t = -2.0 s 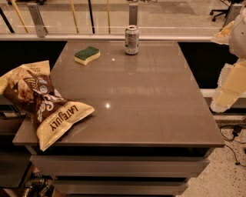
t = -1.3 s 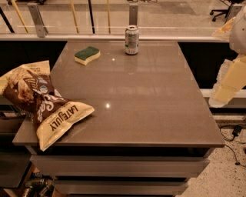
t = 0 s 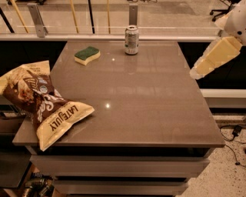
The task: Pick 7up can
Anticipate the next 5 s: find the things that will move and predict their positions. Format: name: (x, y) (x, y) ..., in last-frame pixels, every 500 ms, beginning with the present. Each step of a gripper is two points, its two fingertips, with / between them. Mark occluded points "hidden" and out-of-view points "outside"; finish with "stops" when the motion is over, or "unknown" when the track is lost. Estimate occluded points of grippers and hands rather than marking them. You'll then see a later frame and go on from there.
robot gripper: (193, 75)/(216, 23) (183, 65)/(216, 19) (175, 57)/(216, 17) (167, 50)/(212, 15) (162, 45)/(205, 13) (157, 41)/(198, 12) (154, 39)/(193, 13) (154, 40)/(191, 15) (151, 38)/(186, 14) (146, 36)/(179, 15) (139, 40)/(170, 22)

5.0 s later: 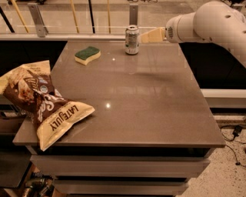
silver 7up can: (132, 40) (132, 40) (132, 40) (132, 40) (132, 40) (130, 41) (127, 41) (127, 41) (125, 41) (126, 38) (130, 34)
robot gripper: (139, 40)/(170, 22) (130, 43)/(160, 26) (123, 44)/(151, 29) (119, 44)/(146, 29) (117, 44)/(141, 30) (120, 40)/(132, 31) (120, 38)/(126, 33) (120, 38)/(126, 33) (119, 38)/(125, 32) (119, 36)/(125, 30) (122, 32)/(128, 25)

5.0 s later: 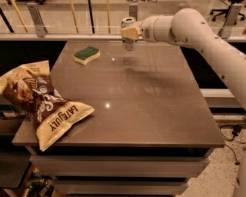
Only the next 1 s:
silver 7up can: (130, 34) (134, 24) (137, 8)
robot gripper: (122, 32)/(128, 25) (126, 21)/(132, 15) (128, 5)/(135, 0)

